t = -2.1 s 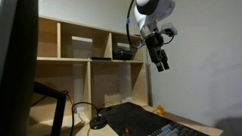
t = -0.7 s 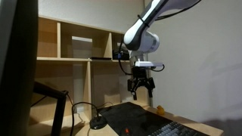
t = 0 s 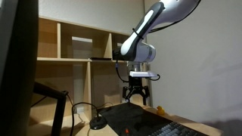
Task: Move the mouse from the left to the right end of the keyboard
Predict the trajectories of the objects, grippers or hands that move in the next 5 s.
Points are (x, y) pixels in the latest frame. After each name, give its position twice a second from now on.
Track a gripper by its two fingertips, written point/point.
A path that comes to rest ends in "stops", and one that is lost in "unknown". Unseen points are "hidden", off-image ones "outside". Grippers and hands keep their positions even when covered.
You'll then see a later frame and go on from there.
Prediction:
black and red wired mouse: (127, 132) (127, 132) (127, 132) (127, 132) (127, 132) (127, 132) (127, 132) (127, 132) (127, 132) (128, 132) (134, 122)
gripper: (144, 105)/(130, 107) (137, 118)/(123, 119) (137, 121)/(123, 121) (136, 127)/(122, 127) (136, 127)/(121, 127) (135, 127)/(120, 127) (135, 131)/(121, 131) (136, 130)/(121, 130) (135, 134)/(120, 134) (133, 133)/(123, 133) (138, 126)/(128, 124)

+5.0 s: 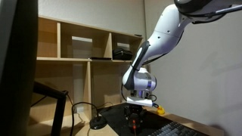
black and red wired mouse: (134, 122) (141, 114) (150, 107) (161, 103) (176, 109) (183, 116) (187, 123) (189, 125) (192, 125) (192, 125) (188, 123)
gripper: (138, 126)/(128, 124) (146, 117)/(136, 114) (154, 110)/(146, 106) (167, 107)/(159, 103) (178, 111)/(170, 106) (188, 117)/(180, 112) (194, 128)/(186, 122) (195, 129)/(187, 123) (195, 129)/(191, 124) (194, 129)/(191, 123) (189, 125)/(184, 118)

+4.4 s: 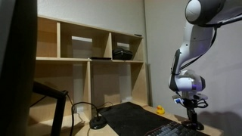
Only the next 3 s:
black and red wired mouse: (192, 125) (188, 123) (184, 122) (181, 120) stops
gripper: (194, 129)/(191, 124) (191, 126)/(186, 119) (183, 122)/(176, 114) (186, 124)/(176, 115) (183, 120)/(171, 112) (194, 122)/(180, 117) (194, 121)/(180, 116)

